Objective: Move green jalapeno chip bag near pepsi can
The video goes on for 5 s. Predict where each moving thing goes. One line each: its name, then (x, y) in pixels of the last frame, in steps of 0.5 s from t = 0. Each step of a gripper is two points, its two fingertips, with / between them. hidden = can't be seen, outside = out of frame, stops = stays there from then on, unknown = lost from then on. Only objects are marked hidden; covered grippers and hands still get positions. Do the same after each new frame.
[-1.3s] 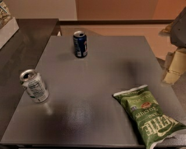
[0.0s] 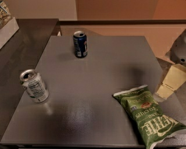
green jalapeno chip bag: (147, 115) (147, 115) (147, 115) (147, 115) (147, 115) (147, 114) (148, 113) (147, 102) (141, 87) (130, 74) (118, 62)
robot gripper with tan fingers: (157, 100)/(167, 55) (151, 109)/(169, 71) (147, 119)/(168, 84) (143, 128)/(164, 94) (140, 138)/(160, 104) (142, 132)/(154, 113) (144, 126)/(149, 119) (145, 110)/(148, 104) (139, 93)/(142, 88) (128, 80)/(131, 75) (117, 67)/(120, 62)

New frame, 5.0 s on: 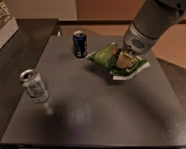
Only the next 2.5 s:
green jalapeno chip bag: (118, 62) (109, 60) (105, 60) (103, 62) (101, 64) (100, 65)
robot gripper with tan fingers: (117, 67)/(120, 62) (110, 65)/(112, 60) (107, 65)/(109, 60) (104, 69)/(109, 58) (102, 74)/(109, 56) (101, 77)/(109, 54)

